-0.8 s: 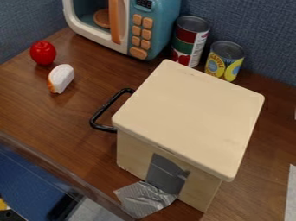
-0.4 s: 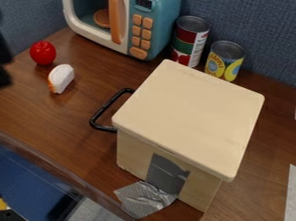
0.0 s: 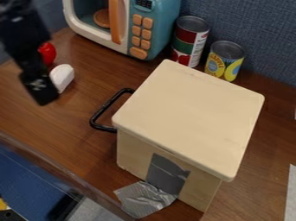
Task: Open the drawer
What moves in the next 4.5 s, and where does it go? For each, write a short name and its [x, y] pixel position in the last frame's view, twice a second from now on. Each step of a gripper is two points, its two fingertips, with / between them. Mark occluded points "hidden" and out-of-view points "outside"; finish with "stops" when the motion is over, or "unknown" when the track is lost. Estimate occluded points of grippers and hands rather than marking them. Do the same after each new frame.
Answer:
wooden drawer with red front: [176, 135] [176, 135] [176, 135] [176, 135] [176, 135] [165, 130] [153, 125] [142, 120] [129, 115] [119, 111]
black robot gripper: [43, 103]/[55, 97] [67, 106]/[77, 101] [91, 109]/[99, 104] [106, 114]/[114, 109] [116, 119]/[123, 114] [102, 113]/[109, 107] [88, 106]/[96, 101] [74, 100]/[82, 94] [62, 94]/[70, 89] [52, 90]/[61, 84]

